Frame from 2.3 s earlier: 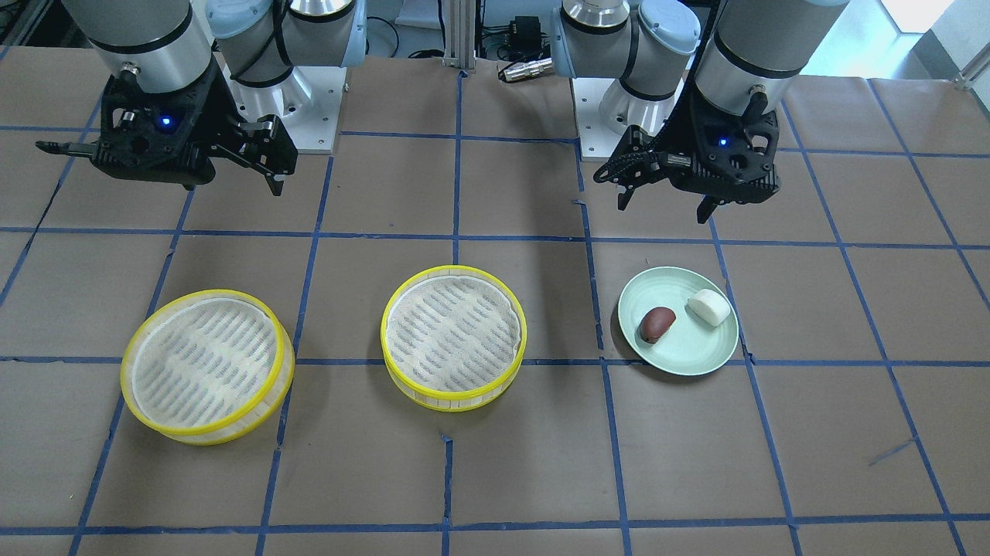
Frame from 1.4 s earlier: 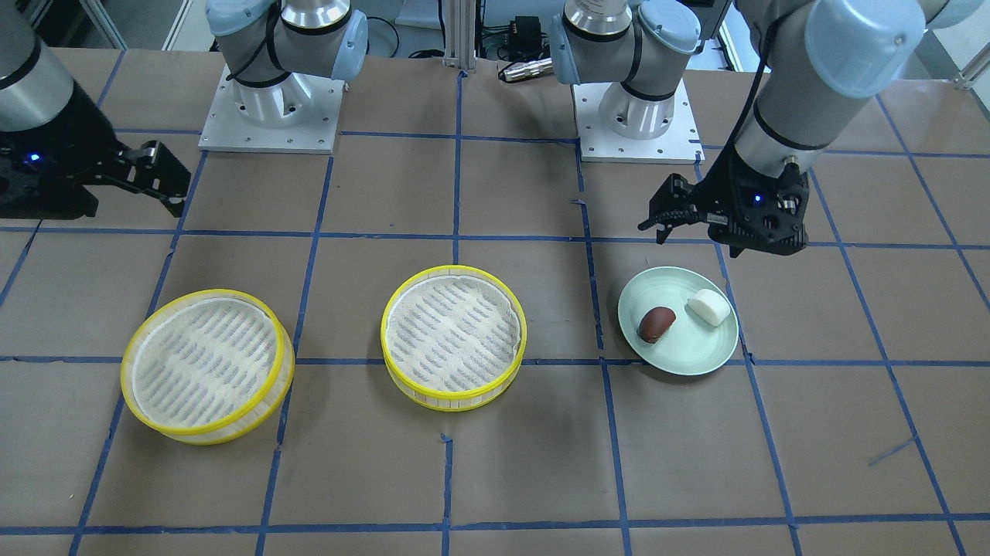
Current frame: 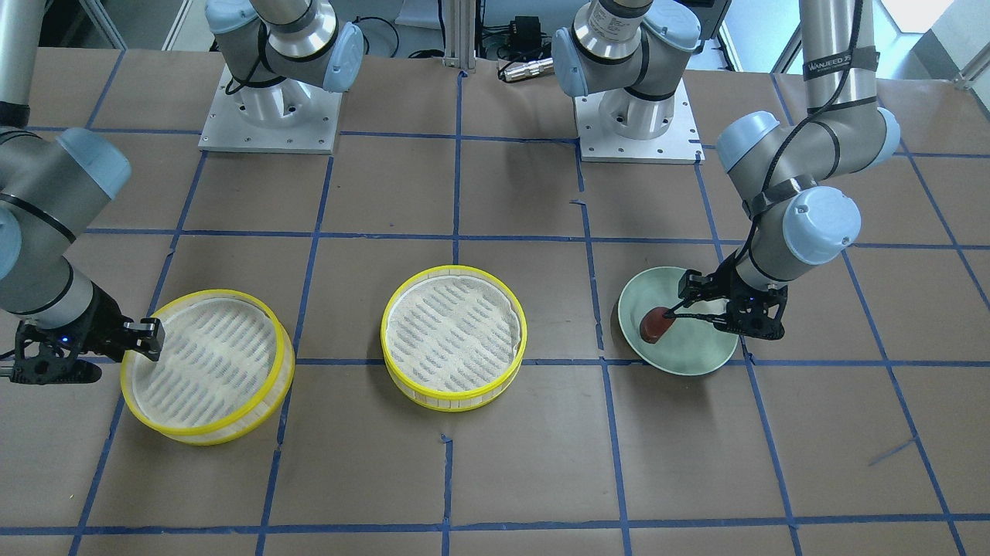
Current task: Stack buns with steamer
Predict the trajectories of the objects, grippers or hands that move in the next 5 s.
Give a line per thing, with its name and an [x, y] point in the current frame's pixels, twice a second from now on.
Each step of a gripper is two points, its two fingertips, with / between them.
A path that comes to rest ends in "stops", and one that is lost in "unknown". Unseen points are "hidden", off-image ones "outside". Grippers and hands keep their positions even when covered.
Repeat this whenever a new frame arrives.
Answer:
yellow-rimmed steamer tray: [207, 366] [205, 364] [202, 361] [192, 340] [182, 319] [222, 313] [295, 318] [341, 317] [386, 317] [421, 317] [453, 318]
white bun: hidden hidden [706, 307] [604, 327] [503, 347] [462, 358] [461, 363] [461, 363] [461, 363] hidden hidden
robot's left gripper: [727, 310]/[685, 302] [718, 307]/[712, 306] [715, 303]/[711, 303] [608, 303]/[604, 303] [481, 338]/[477, 338] [455, 349]/[449, 349] [483, 342]/[430, 342] [626, 348]/[562, 340] [704, 326]/[649, 316] [705, 342]/[654, 333] [686, 341]/[659, 336]
robot's right gripper: [159, 355]/[121, 356] [145, 357]/[140, 357] [130, 358]/[124, 358] [85, 321]/[79, 321] [87, 305]/[81, 305] [137, 305]/[131, 305] [214, 303]/[208, 303] [266, 302]/[261, 301] [342, 301]/[337, 301] [381, 303]/[376, 303] [379, 303]/[374, 302]

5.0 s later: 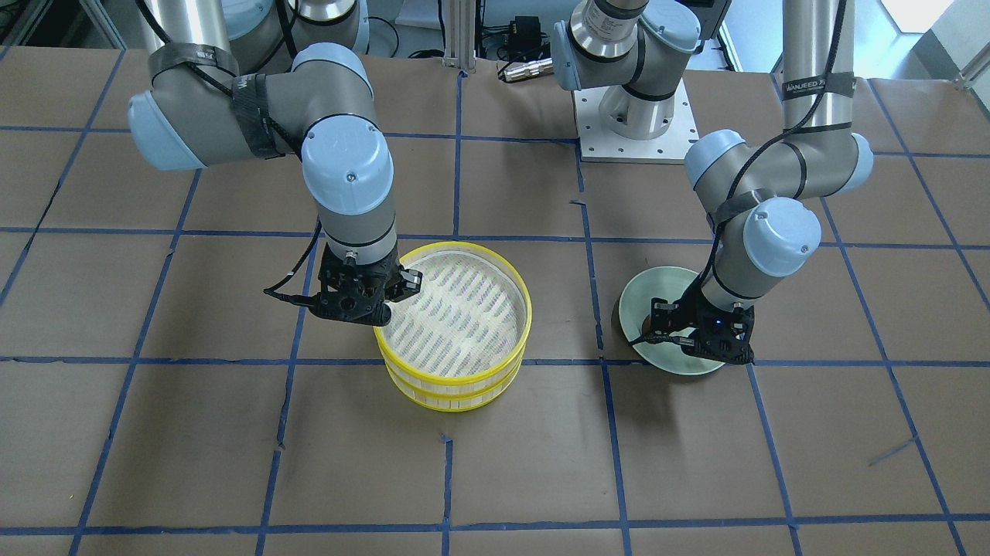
brown bun: hidden hidden [690, 317] [680, 313] [661, 306] [620, 305] [533, 318] [459, 330] [471, 335] stops
robot's left gripper: [689, 342]/[657, 336] [677, 340]/[669, 339] [692, 337]/[687, 336] [705, 319]/[699, 318] [696, 312]/[691, 311] [605, 306]/[599, 305] [483, 304]/[477, 304] [456, 332]/[436, 330] [499, 335]/[434, 327] [659, 301]/[589, 285] [739, 207]/[665, 193]
robot's right gripper: [380, 303]/[374, 302] [379, 303]/[374, 302] [381, 304]/[375, 303] [389, 305]/[366, 302] [392, 304]/[331, 295] [307, 246]/[234, 236] [278, 202]/[200, 196] stops

